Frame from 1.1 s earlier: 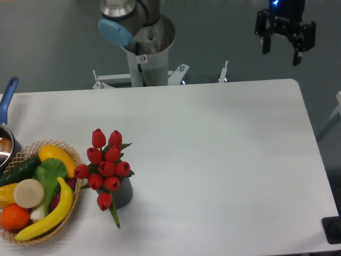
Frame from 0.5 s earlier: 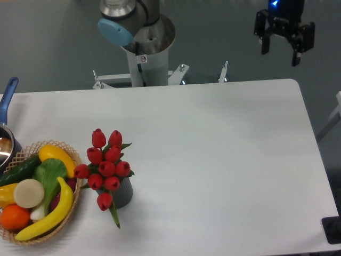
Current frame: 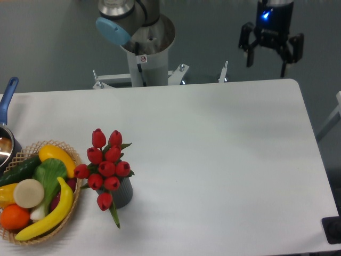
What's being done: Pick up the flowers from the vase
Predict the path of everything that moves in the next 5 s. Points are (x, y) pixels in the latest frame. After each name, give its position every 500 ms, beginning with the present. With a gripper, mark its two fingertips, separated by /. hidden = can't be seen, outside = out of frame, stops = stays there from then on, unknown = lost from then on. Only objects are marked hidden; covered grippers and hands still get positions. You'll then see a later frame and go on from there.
gripper: (282, 74)/(251, 65) (258, 97)/(224, 88) (232, 126)/(200, 113) (198, 144)/(168, 125) (169, 148)/(143, 126) (147, 164)/(125, 140) (136, 176)/(116, 150) (126, 185)/(108, 158) (116, 186)/(100, 158) (109, 184)/(98, 165) (107, 181)/(99, 168)

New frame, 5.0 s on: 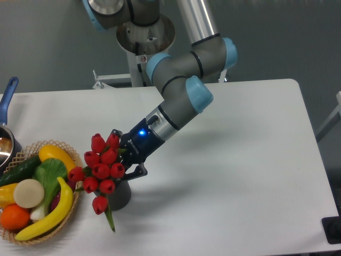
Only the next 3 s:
red tulip bouquet: (100, 173) (100, 165) (100, 157) (100, 142) (122, 128) (178, 122) (217, 122)
gripper: (107, 181)/(99, 168) (105, 176)/(98, 165) (105, 166)/(96, 155) (100, 156)/(90, 143) (116, 146)/(103, 134) (175, 140)/(159, 129) (236, 147)/(219, 139)

